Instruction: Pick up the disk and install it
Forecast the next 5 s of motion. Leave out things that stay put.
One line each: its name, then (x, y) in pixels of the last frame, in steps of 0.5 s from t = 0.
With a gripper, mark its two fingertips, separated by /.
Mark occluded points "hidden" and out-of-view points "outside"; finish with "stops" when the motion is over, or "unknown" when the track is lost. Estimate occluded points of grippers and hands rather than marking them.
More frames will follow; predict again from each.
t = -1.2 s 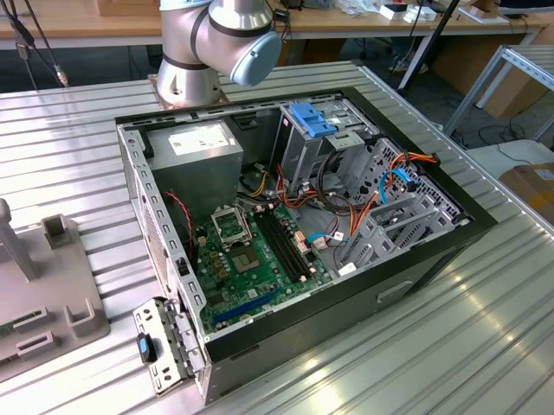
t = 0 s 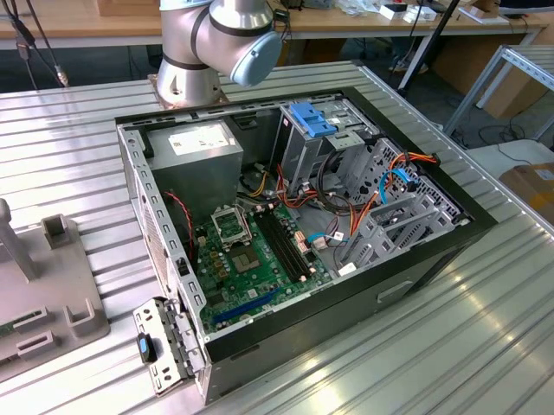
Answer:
hard disk in blue caddy: hidden hidden hidden hidden hidden hidden hidden (2, 123) (3, 117) (5, 110) (8, 102)

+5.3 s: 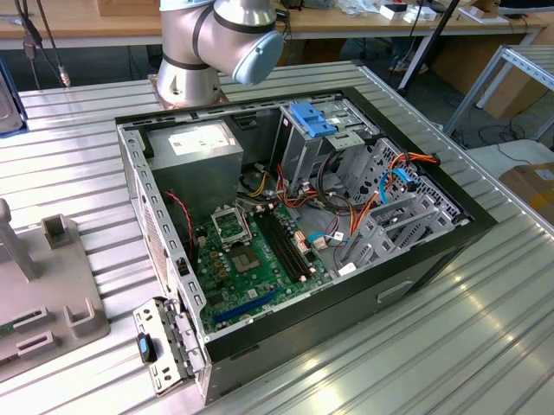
hard disk in blue caddy: (9, 100) (11, 92) (15, 81) (19, 69) (29, 63) (38, 61) (45, 60) (52, 59) (63, 58) (74, 57) (80, 56)
gripper: outside outside outside outside outside outside outside (4, 12)/(9, 27) (17, 12)/(23, 26) (27, 11)/(33, 26) (42, 11)/(49, 25)

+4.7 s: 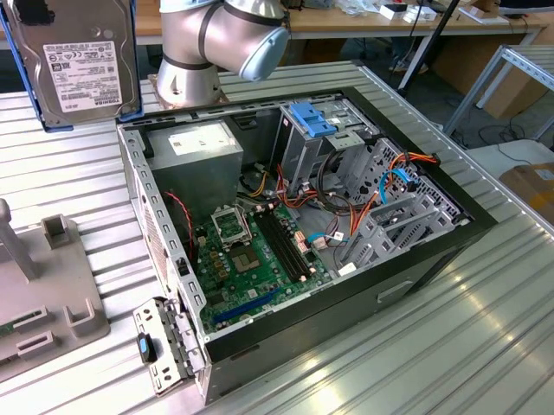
hard disk in blue caddy: (78, 56) (82, 56) (86, 55) (90, 55) (96, 54) (103, 53) (105, 53) (112, 52) (119, 52) stops
gripper: (37, 11)/(43, 25) (43, 11)/(49, 25) (43, 11)/(49, 25) (47, 11)/(53, 25) (58, 11)/(66, 24) (67, 10)/(74, 24) (68, 10)/(75, 24) (69, 10)/(76, 24) (83, 10)/(91, 24) stops

